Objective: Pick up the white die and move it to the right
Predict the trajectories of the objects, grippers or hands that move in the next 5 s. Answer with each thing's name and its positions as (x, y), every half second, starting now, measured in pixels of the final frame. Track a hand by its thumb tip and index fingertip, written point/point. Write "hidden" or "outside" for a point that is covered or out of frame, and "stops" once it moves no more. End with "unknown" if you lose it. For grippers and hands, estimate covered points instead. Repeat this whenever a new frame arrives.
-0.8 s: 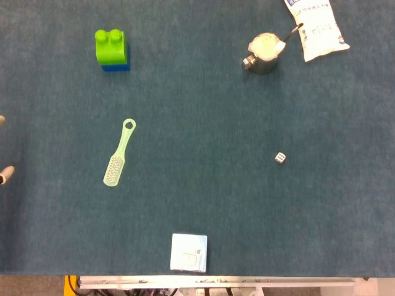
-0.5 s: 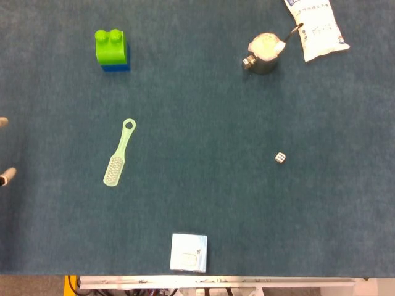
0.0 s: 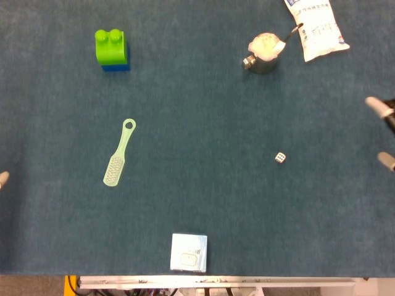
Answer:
white die: (280, 158) (280, 158) (280, 158) (280, 158) (280, 158) (280, 158) (280, 158) (280, 158) (285, 159) (296, 159) (298, 158)
right robot hand: (381, 156)/(368, 101) (325, 137)/(296, 105) (299, 125)/(270, 103) (293, 134)/(272, 119) (290, 142)/(271, 131) (288, 150)/(270, 143) (285, 156)/(269, 151) (286, 159)/(271, 155) (290, 160)/(278, 157) (302, 161)/(292, 159) (304, 162)/(294, 160)

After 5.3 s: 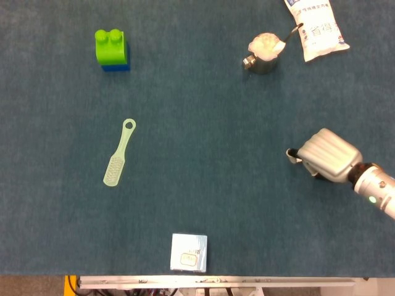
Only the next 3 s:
white die: (299, 158) (298, 158) (301, 158) (306, 159) (313, 160) stops
right robot hand: (304, 163)/(293, 161) (300, 160)/(289, 159) (305, 160)/(295, 157) (312, 161)/(301, 158) (319, 161)/(309, 158) (329, 158)/(318, 154) outside

